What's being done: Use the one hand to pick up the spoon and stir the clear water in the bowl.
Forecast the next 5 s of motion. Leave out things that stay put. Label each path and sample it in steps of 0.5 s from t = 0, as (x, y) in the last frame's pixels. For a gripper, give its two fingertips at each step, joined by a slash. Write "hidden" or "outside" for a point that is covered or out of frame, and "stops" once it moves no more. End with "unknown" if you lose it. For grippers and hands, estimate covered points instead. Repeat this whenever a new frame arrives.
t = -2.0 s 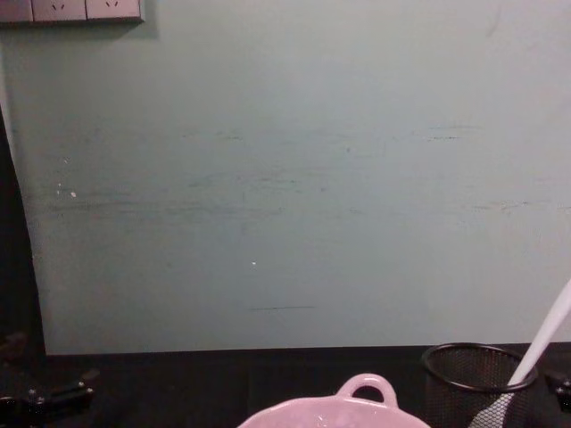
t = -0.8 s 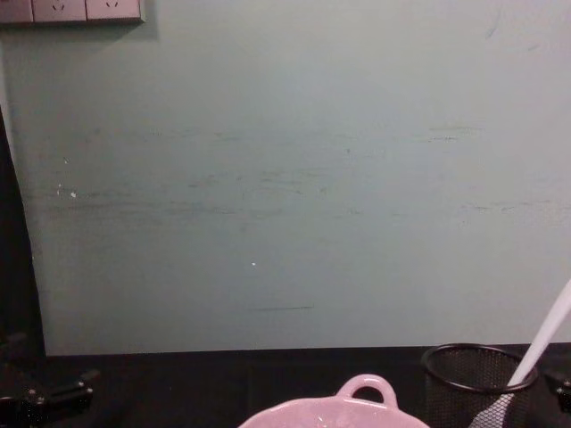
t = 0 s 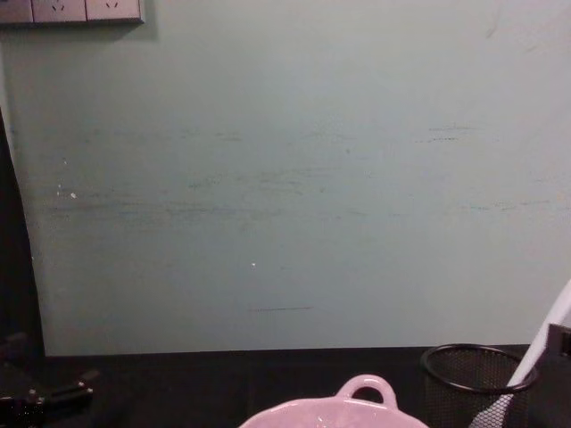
white silicone spatula spoon: (525, 366) (525, 366) (525, 366) (527, 366) (525, 342) (509, 290) (497, 250) (499, 232) (486, 233) (418, 237) (356, 322)
robot's right gripper: (558, 337)/outside (519, 280)/outside (520, 269)/outside (542, 267)/(568, 283) (552, 261)/(560, 266) (499, 180)/(507, 181) (466, 136)/(473, 135) (467, 123)/(475, 122) (469, 123)/(476, 122) (402, 104)/(409, 105) (310, 208)/(316, 206)

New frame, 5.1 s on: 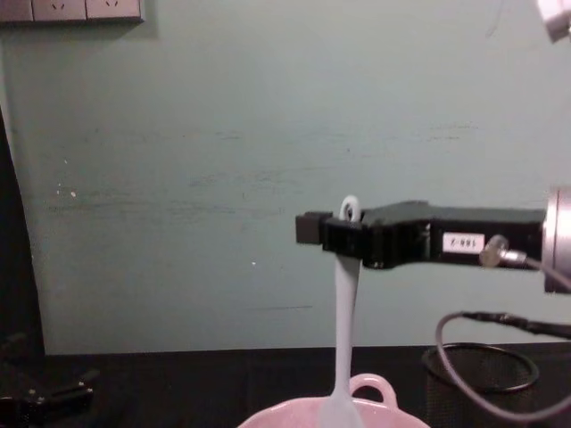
white silicone spatula spoon: (344, 343) (310, 364) (314, 351) (351, 347) (339, 366) (298, 362) (350, 358) (366, 371) (327, 380) (299, 381) (315, 387)
robot's right gripper: (302, 227)/(308, 224) (268, 252)/(275, 248) (277, 250)/(284, 248) (328, 240)/(334, 238) (297, 258)/(304, 255) (265, 256)/(273, 253) (326, 248)/(332, 246) (338, 253)/(345, 249) (281, 270)/(289, 266) (263, 265)/(270, 262) (320, 248)/(327, 245)

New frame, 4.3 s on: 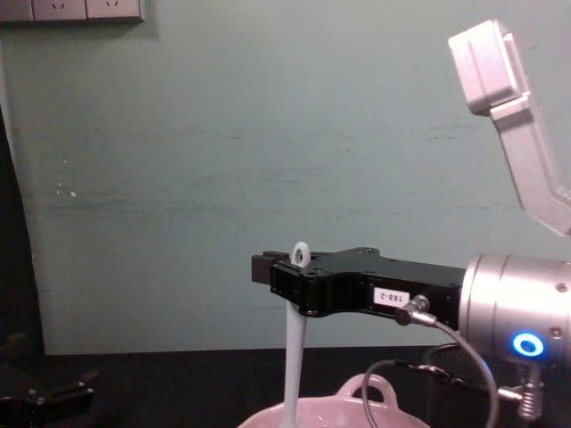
white silicone spatula spoon: (293, 379) (309, 385) (324, 390) (322, 395) (293, 373) (347, 348) (368, 355) (319, 389) (296, 378) (347, 365) (358, 380)
robot's right gripper: (258, 266)/(266, 263) (298, 252)/(305, 249) (332, 258)/(339, 255) (280, 280)/(288, 275) (251, 260)/(259, 258) (317, 244)/(325, 242) (337, 245)/(345, 243) (284, 274)/(292, 271) (246, 266)/(254, 263) (315, 252)/(322, 250) (333, 257)/(341, 255)

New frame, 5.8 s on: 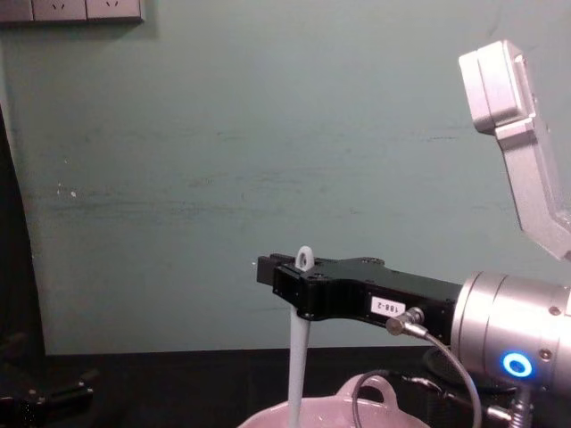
white silicone spatula spoon: (295, 383) (329, 376) (363, 369) (321, 378) (337, 364) (373, 343) (349, 369) (343, 340) (349, 276) (435, 196) (454, 243)
robot's right gripper: (263, 267)/(271, 265) (321, 251)/(328, 249) (344, 249)/(352, 247) (283, 264)/(291, 261) (277, 254)/(285, 251) (343, 237)/(350, 235) (333, 249)/(341, 246) (292, 253)/(300, 251) (318, 162)/(326, 161) (398, 86)/(405, 84) (454, 135)/(461, 134)

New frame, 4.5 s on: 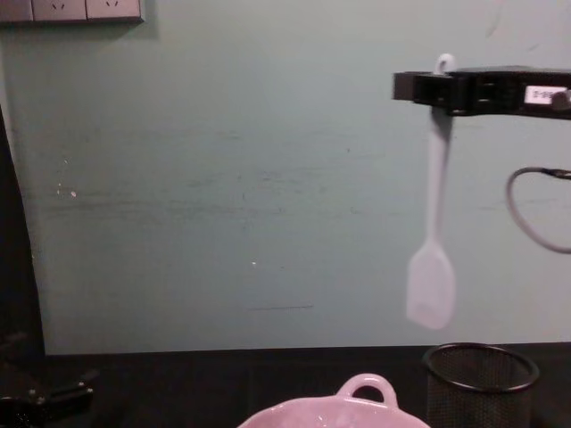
white silicone spatula spoon: (435, 196) (454, 243) (473, 290) (492, 337) (502, 346) (511, 355) (514, 361) stops
robot's right gripper: (398, 86)/(405, 84) (454, 135)/(461, 134) (462, 197)/(469, 197) (486, 229)/(492, 231) (500, 244)/(506, 247) (510, 261)/(516, 265) (509, 258)/(533, 274) (512, 252)/(556, 283) (556, 245)/outside outside outside

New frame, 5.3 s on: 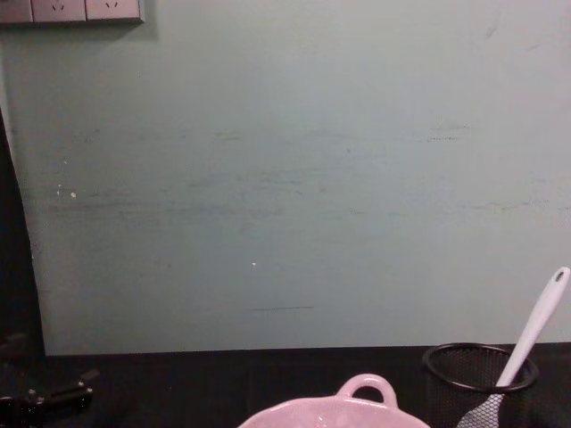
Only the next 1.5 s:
robot's right gripper: outside (545, 360)/outside (547, 385)/outside (547, 385)/outside

